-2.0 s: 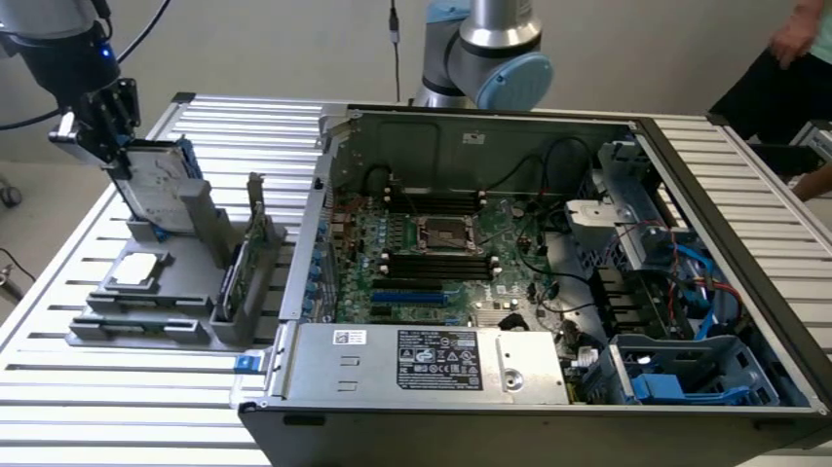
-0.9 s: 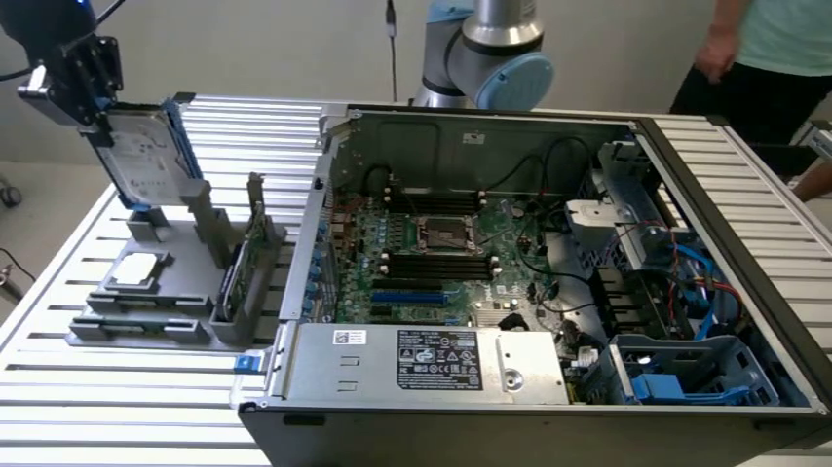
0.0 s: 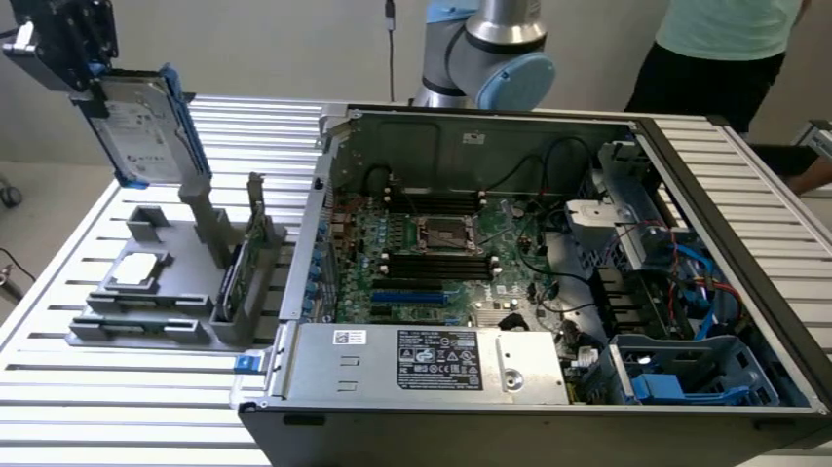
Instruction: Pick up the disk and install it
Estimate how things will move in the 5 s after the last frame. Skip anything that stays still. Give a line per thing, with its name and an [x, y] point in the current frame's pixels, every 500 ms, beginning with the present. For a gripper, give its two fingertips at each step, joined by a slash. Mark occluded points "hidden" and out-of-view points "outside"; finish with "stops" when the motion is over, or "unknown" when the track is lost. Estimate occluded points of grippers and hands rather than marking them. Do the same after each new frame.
hard disk in blue caddy: [148, 128] [150, 114] [154, 99] [162, 83] [170, 67] [188, 64] [206, 64] [224, 65] [243, 67] [263, 70] [284, 72]
gripper: [114, 109]/[105, 121] [115, 92]/[105, 104] [118, 74]/[109, 86] [126, 55]/[117, 66] [139, 43]/[130, 55] [156, 41]/[147, 52] [174, 40]/[166, 52] [193, 41]/[186, 52] [213, 42]/[207, 54] [234, 45]/[228, 57] [256, 46]/[251, 58]

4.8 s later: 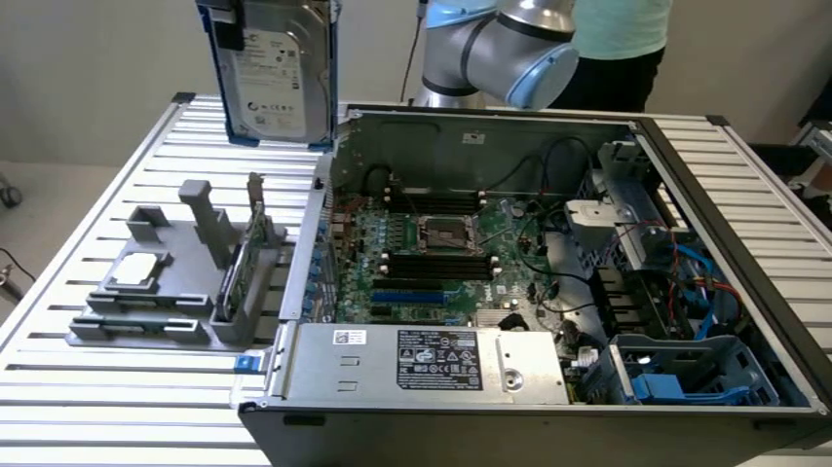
hard disk in blue caddy: [274, 71] [298, 72] [322, 73] [344, 74] [359, 78] [370, 86] [387, 91] [404, 96] [422, 101] [441, 105] [461, 110]
gripper: [247, 46]/[242, 58] [270, 47]/[266, 59] [295, 48]/[291, 61] [318, 49]/[316, 61] [332, 54]/[330, 67] [342, 62]/[340, 76] [357, 69]/[356, 83] [374, 74]/[374, 88] [391, 79]/[391, 93] [408, 82]/[410, 97] [427, 85]/[429, 100]

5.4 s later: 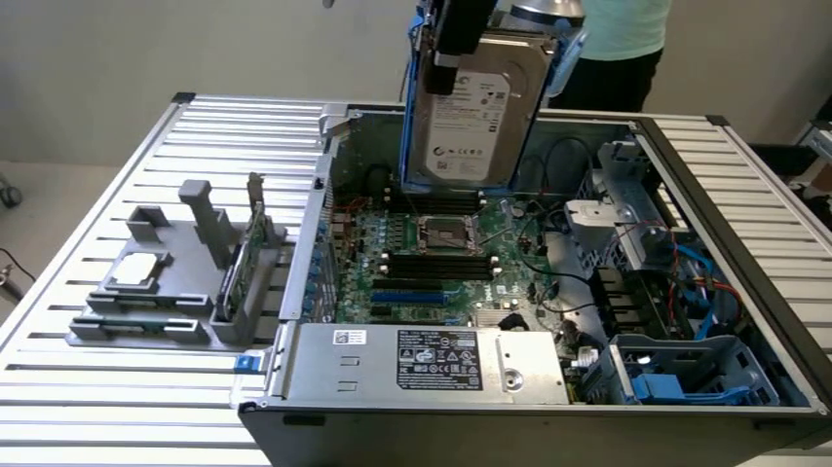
hard disk in blue caddy: [476, 113] [500, 119] [524, 126] [549, 132] [574, 138] [595, 144] [615, 151] [637, 163] [670, 178] [687, 192] [705, 208]
gripper: [443, 90]/[446, 105] [464, 98]/[468, 114] [487, 105]/[492, 122] [512, 109]/[518, 126] [538, 116]/[545, 134] [557, 123]/[566, 141] [573, 131]/[583, 150] [594, 140]/[605, 162] [619, 152]/[632, 174] [645, 164]/[660, 187] [674, 176]/[691, 201]

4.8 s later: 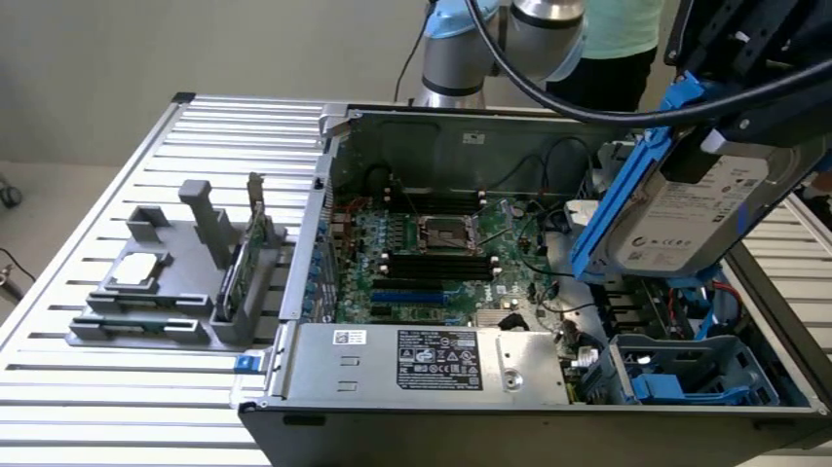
hard disk in blue caddy: [698, 201] [714, 218] [730, 236] [746, 253] [761, 269] [764, 277] [759, 287] [751, 293] [746, 297] stops
gripper: [662, 171]/[678, 195] [693, 183]/[711, 209] [722, 201]/[743, 228] [734, 228]/[756, 258] [737, 237]/[758, 267] [741, 242]/[762, 272] [737, 251]/[757, 281] [729, 260]/[749, 289] [723, 264]/[742, 293] [723, 265]/[742, 293] [717, 266]/[735, 295]

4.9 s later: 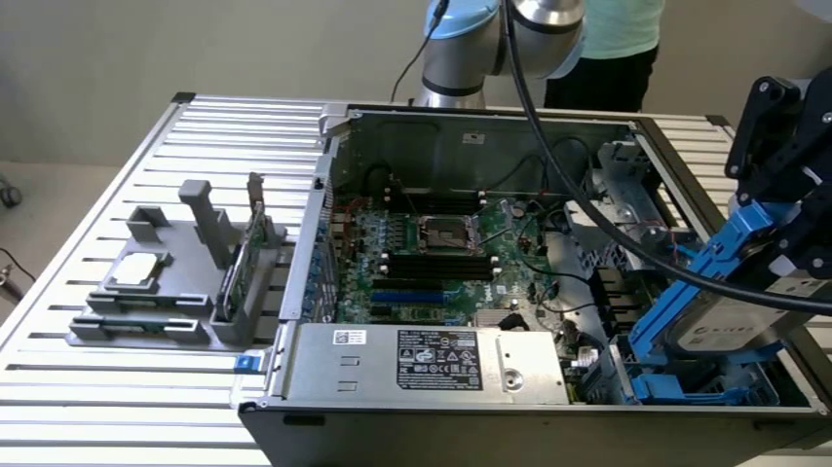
hard disk in blue caddy: [741, 298] [737, 300] [734, 302] [731, 303] [729, 305] [726, 305] [724, 306] stops
gripper: [719, 266]/[738, 295] [712, 267]/[730, 295] [710, 268]/[727, 296] [708, 272]/[725, 300] [705, 272]/[721, 299] [702, 273]/[718, 300] [698, 275]/[714, 302] stops

